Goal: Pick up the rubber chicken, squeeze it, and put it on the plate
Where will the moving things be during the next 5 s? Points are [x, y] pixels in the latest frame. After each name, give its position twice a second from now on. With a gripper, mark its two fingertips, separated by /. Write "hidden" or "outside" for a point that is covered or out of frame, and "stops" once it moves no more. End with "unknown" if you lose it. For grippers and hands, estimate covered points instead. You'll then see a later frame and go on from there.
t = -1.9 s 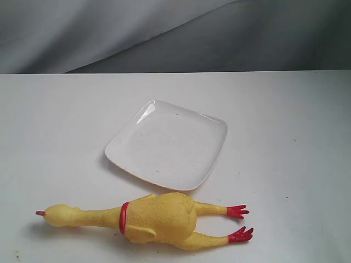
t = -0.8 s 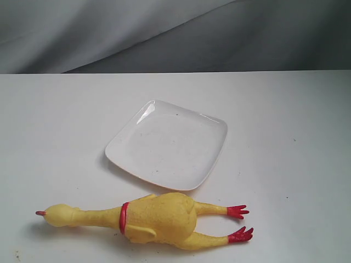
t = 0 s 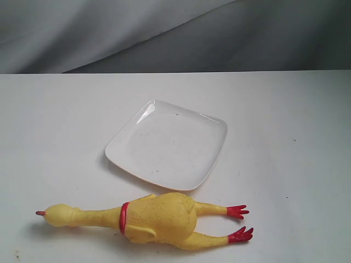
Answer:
yellow rubber chicken: [151, 220] [151, 220] [151, 220] [151, 220] [160, 191] [175, 165] [169, 140] [169, 138] [169, 148] [171, 151] [172, 156]
robot's left gripper: outside outside outside outside outside outside outside outside [61, 113]/[75, 190] [122, 122]/[130, 183] [152, 133]/[156, 188]
robot's right gripper: outside [281, 157]/[281, 157] [209, 242]/[218, 212] [194, 257]/[201, 234] [191, 223]/[194, 213] [204, 174]/[207, 166] [196, 149]/[199, 143] [193, 146]/[197, 140] [194, 155]/[197, 150] [193, 157]/[197, 151] [192, 158]/[195, 153]

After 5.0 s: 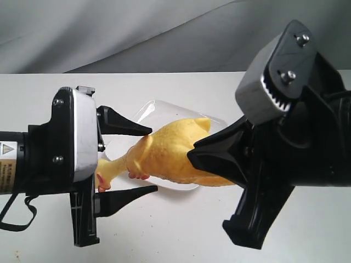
yellow rubber chicken: [172, 156] [173, 157] [173, 156] [172, 156] [171, 159] [171, 162] [172, 164] [172, 165] [172, 157] [172, 157] [172, 161]
robot's left gripper: [152, 133]/[156, 188] [156, 145]/[158, 171] [157, 145]/[159, 164] [155, 125]/[167, 188] [156, 144]/[160, 172] [157, 152]/[160, 175] [154, 126]/[165, 186] [157, 159]/[158, 181] [147, 124]/[161, 192] [152, 150]/[157, 176] [152, 152]/[156, 180]
robot's right gripper: [192, 158]/[195, 153] [193, 161]/[196, 156] [192, 160]/[195, 154] [192, 160]/[195, 154] [192, 160]/[195, 155] [192, 161]/[195, 156] [192, 160]/[195, 155] [193, 166]/[196, 161] [192, 160]/[195, 155] [192, 161]/[194, 157] [192, 164]/[194, 160]

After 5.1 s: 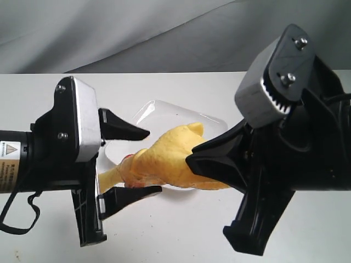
yellow rubber chicken: [172, 162] [170, 136] [173, 48] [170, 118] [170, 152] [171, 157] stops
robot's left gripper: [149, 137]/[159, 190] [116, 80]/[149, 160] outside stops
robot's right gripper: [191, 163]/[194, 159] [193, 138]/[196, 134] [183, 66]/[187, 61] [171, 133]/[172, 129] [183, 170]/[198, 143] [271, 7]/[271, 7] outside stops

